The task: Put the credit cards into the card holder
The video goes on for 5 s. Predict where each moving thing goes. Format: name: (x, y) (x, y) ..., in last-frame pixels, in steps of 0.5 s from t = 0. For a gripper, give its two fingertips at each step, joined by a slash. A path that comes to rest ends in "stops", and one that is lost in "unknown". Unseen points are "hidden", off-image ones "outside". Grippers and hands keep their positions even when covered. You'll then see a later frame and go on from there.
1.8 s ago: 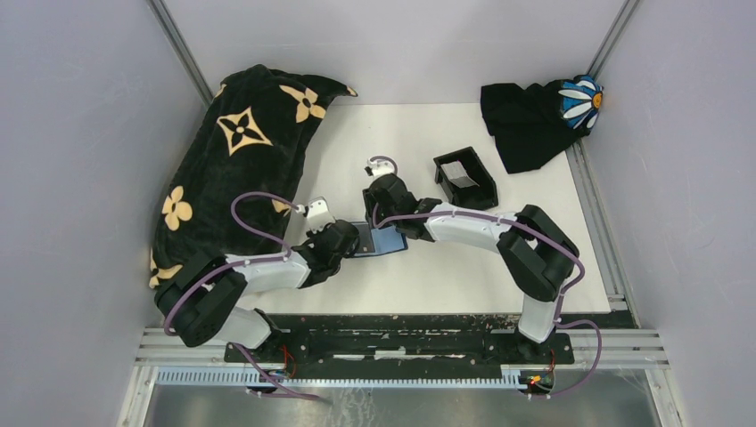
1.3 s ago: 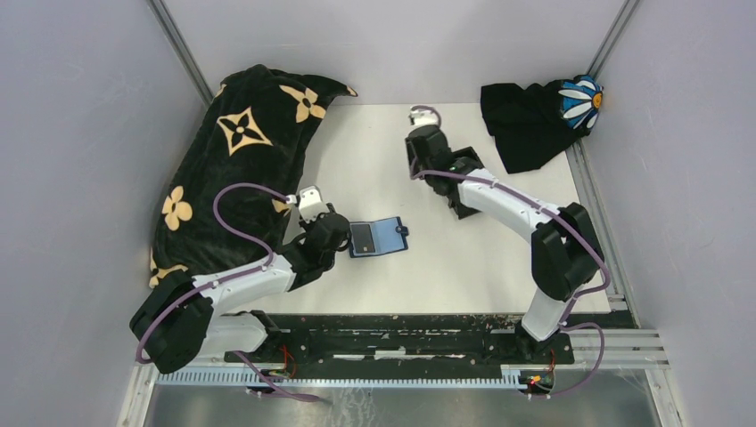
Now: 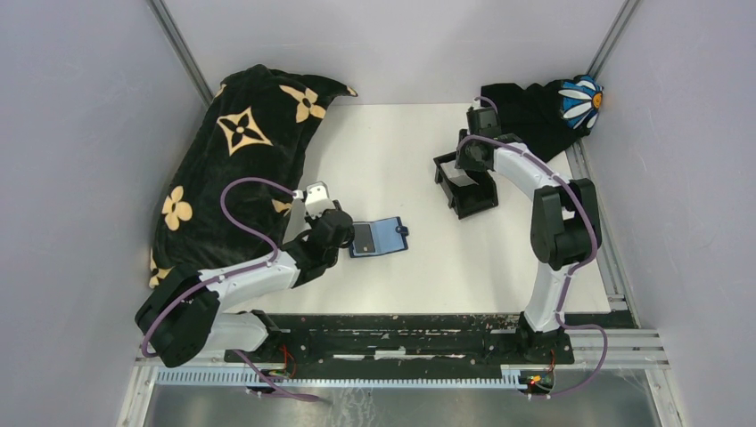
robot's right gripper: (459, 165)/(467, 166) (458, 165)/(463, 166) (458, 161)/(462, 162) (456, 159)/(461, 160) (455, 161)/(459, 162) (454, 161)/(458, 162) (453, 161)/(457, 162) (453, 161)/(456, 161) (454, 157)/(456, 158) (456, 154)/(456, 154) (469, 154)/(469, 154)

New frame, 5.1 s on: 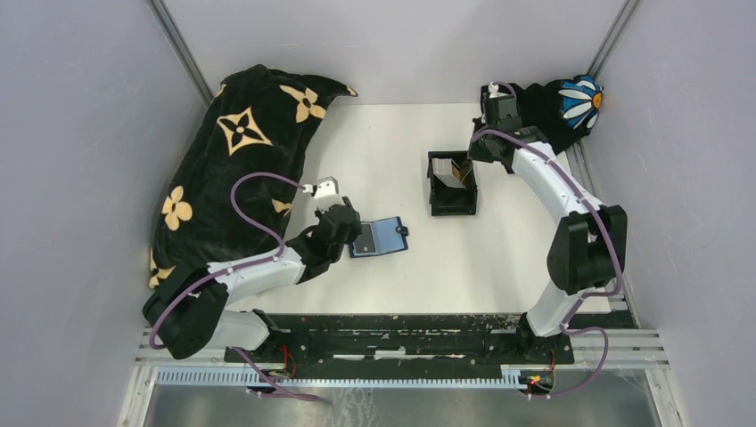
black credit card: (469, 166) (442, 209) (421, 242) (415, 248) (410, 248) (402, 239) (374, 228) (368, 232) (367, 236) stops
robot's left gripper: (349, 216)/(357, 214) (373, 204)/(382, 204) (398, 221)/(408, 226) (408, 233)/(414, 240) (412, 245)/(412, 245) (401, 235)/(401, 235) (371, 222)/(371, 222) (365, 226)/(365, 226) (365, 232)/(365, 232) stops
robot's right gripper: (471, 155)/(471, 155) (448, 187)/(448, 187) (428, 229)/(428, 229) (422, 233)/(422, 233) (418, 233)/(418, 233) (417, 223)/(423, 222) (409, 214)/(413, 213) (398, 224)/(399, 224) (395, 228)/(396, 228) (401, 231)/(401, 231) (409, 230)/(409, 230)

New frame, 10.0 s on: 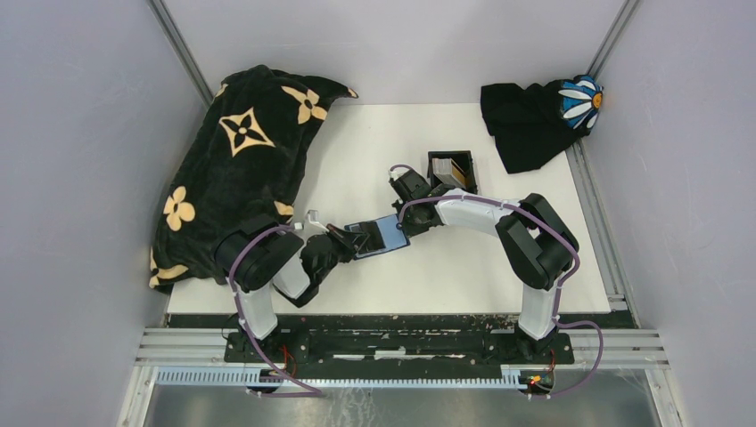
black credit card: (370, 237) (375, 236) (381, 235) (385, 234) (384, 238) (389, 234) (387, 234) stops
robot's left gripper: (368, 233)/(368, 233) (370, 234)/(370, 234) (377, 233)/(377, 233) (384, 232)/(389, 228) (374, 240)/(381, 235) (383, 233)/(384, 232) (378, 234)/(383, 232) (355, 224)/(364, 219) (321, 254)/(328, 247) (327, 248)/(333, 242) (336, 242)/(337, 240)

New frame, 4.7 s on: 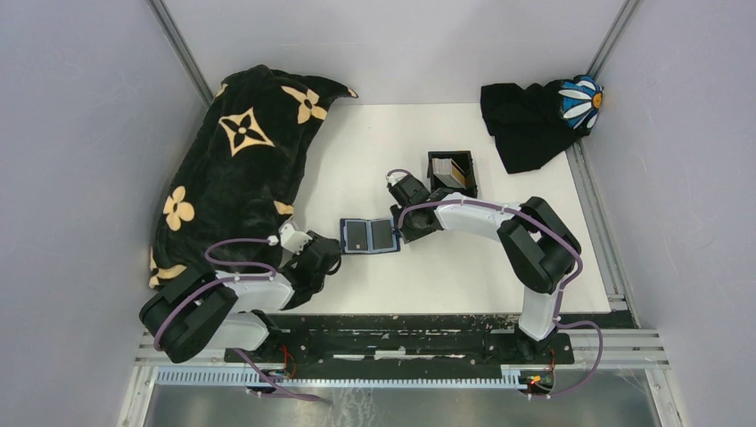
blue card holder: (371, 236) (373, 235) (375, 234) (382, 231) (385, 231) (386, 231) (386, 230) (386, 228) (385, 226) (383, 223) (377, 219)
robot's left gripper: (331, 245)/(335, 240) (338, 242)/(339, 240) (344, 235)/(346, 233) (360, 223)/(362, 222) (365, 225)/(366, 223) (366, 226)/(368, 225) (368, 226)/(369, 225) (372, 224)/(373, 223) (375, 222)/(376, 221) (376, 221)/(377, 220) (369, 214)/(371, 212)
robot's right gripper: (406, 239)/(415, 235) (406, 239)/(415, 235) (406, 239)/(415, 235) (406, 238)/(416, 234) (409, 235)/(422, 229) (397, 234)/(412, 225) (401, 235)/(415, 227) (399, 233)/(413, 224) (399, 225)/(409, 217) (396, 218)/(399, 216) (392, 223)/(392, 223)

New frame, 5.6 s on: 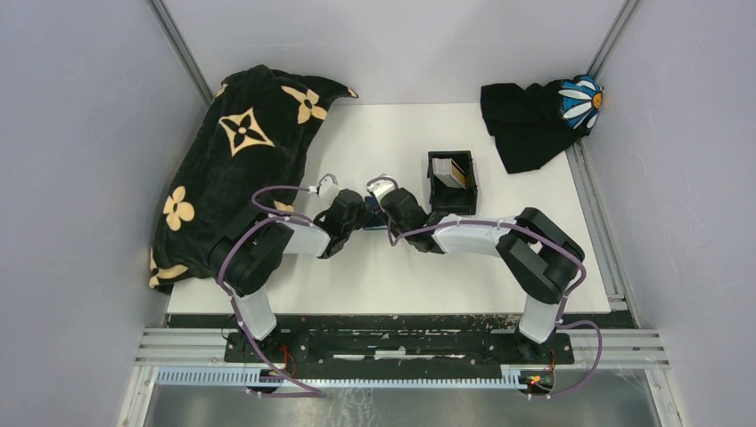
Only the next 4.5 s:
robot's right gripper: (392, 221)/(398, 217) (391, 219)/(401, 211) (386, 213)/(395, 205) (385, 205)/(393, 198) (389, 198)/(389, 198) (395, 196)/(395, 196) (406, 196)/(406, 196) (392, 201)/(400, 197) stops

